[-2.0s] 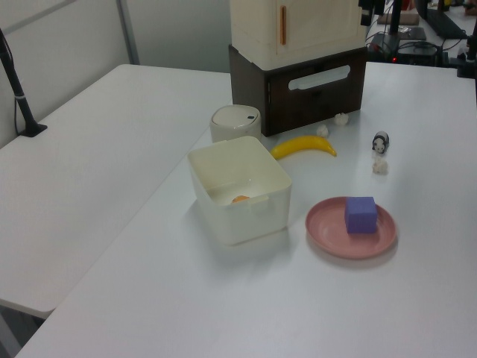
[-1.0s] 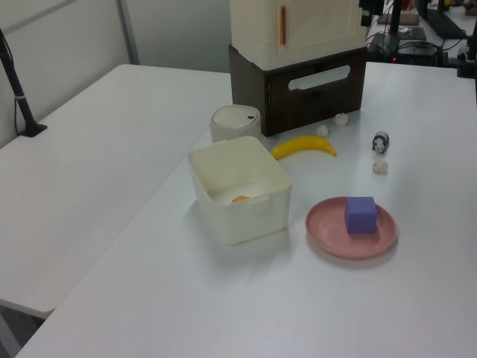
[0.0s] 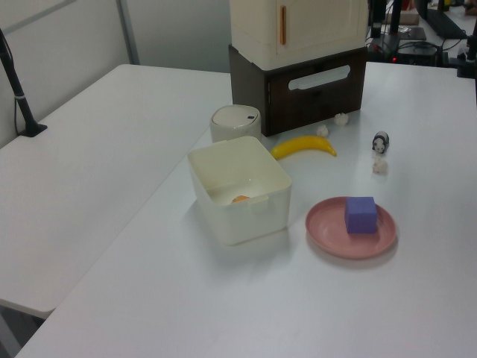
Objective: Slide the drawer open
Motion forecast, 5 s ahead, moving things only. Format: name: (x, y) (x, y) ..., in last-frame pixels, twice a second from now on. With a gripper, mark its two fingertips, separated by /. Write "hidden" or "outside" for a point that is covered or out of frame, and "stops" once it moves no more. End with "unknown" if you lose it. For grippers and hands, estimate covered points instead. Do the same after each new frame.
gripper: (372, 24)/(375, 36) (369, 31)/(377, 42) (354, 37)/(361, 51) (350, 41)/(364, 56) (347, 49)/(364, 64) (334, 60)/(350, 76) (326, 65)/(342, 82) (323, 73)/(339, 90) (322, 79)/(338, 96) (322, 81)/(337, 98) (322, 84)/(338, 101)

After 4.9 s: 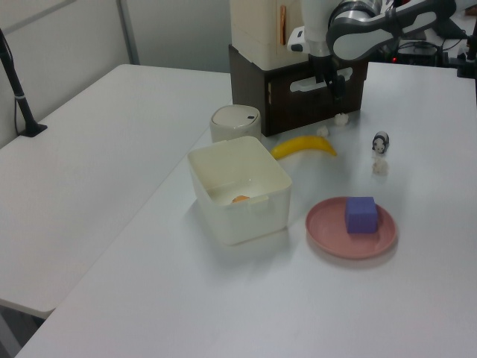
dark brown drawer with white handle: (311, 69) (314, 71) (318, 76) (322, 80) (327, 85) stops
gripper: (321, 83)/(337, 101) (324, 86)/(340, 102) (328, 89)/(345, 104) (332, 92)/(350, 106) (335, 96)/(354, 109) (337, 97)/(356, 109) (335, 72)/(346, 86) (347, 50)/(337, 63) (368, 28)/(354, 40) (378, 17)/(361, 27) (380, 18)/(363, 28)

